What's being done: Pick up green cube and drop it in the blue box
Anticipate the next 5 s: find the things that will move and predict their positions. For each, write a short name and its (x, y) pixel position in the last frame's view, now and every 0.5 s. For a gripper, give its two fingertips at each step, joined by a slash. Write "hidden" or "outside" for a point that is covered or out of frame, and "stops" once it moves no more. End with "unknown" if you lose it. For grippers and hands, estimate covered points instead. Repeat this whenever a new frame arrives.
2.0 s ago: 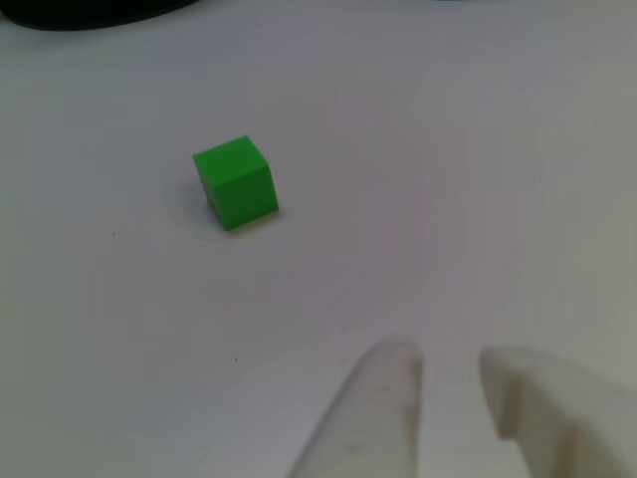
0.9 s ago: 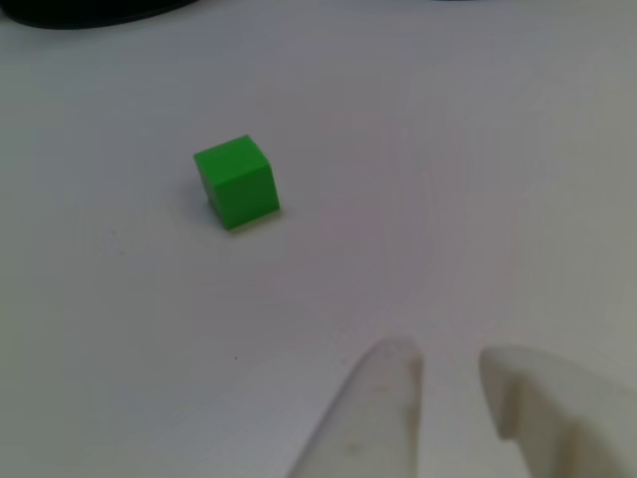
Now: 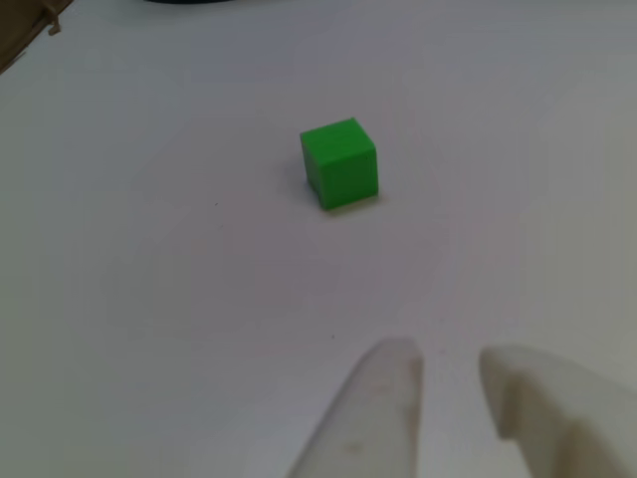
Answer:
green cube: (340, 164) (349, 286) (338, 232) (326, 233) (313, 213) (300, 187) (291, 168) (290, 157) (289, 147) (346, 187) (414, 262)
white robot gripper: (402, 343)/(492, 352) (402, 343)/(492, 352) (402, 343)/(492, 352) (402, 343)/(492, 352) (402, 343)/(492, 352) (402, 343)/(492, 352) (402, 343)/(512, 350) (402, 343)/(564, 348) (402, 343)/(616, 345) (402, 343)/(635, 344) (402, 343)/(635, 344)

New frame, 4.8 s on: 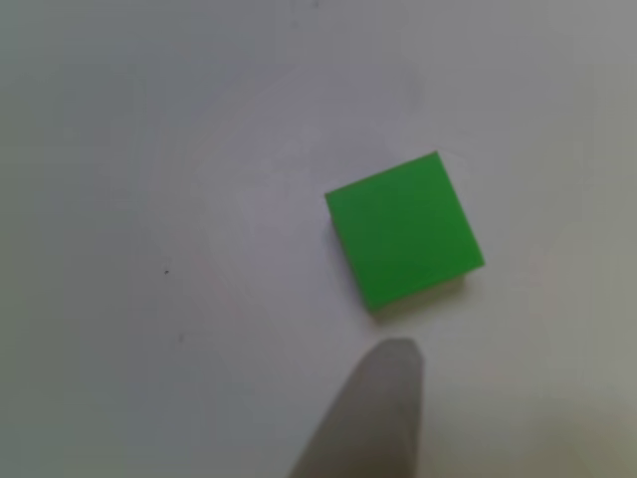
green cube: (404, 232) (428, 308) (480, 337) (520, 334) (540, 333) (563, 378) (563, 376) stops

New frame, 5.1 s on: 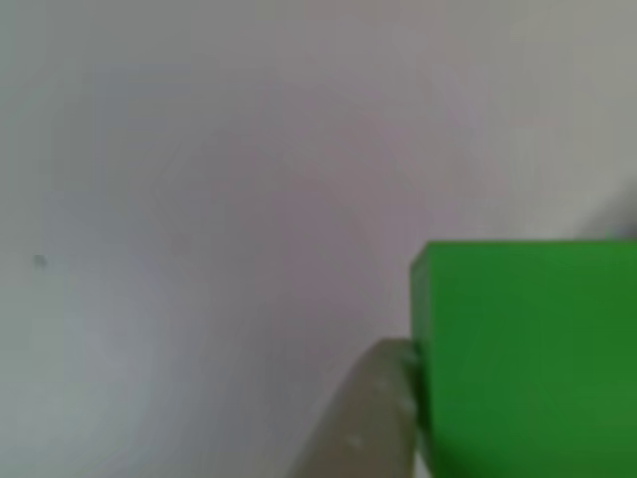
green cube: (563, 371) (563, 371) (522, 363) (480, 354) (438, 346) (410, 370) (397, 394) (501, 365) (550, 297) (610, 267) hidden

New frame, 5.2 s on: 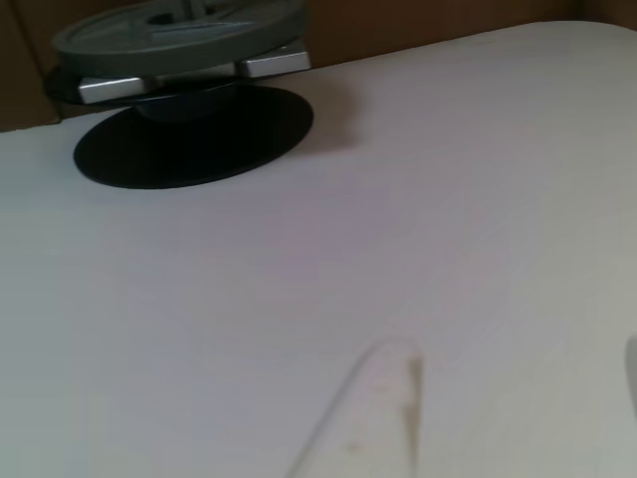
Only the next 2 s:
white robot gripper: (402, 343)/(635, 340) (402, 343)/(632, 340) (402, 343)/(555, 346) (402, 343)/(505, 350) (402, 343)/(505, 350)

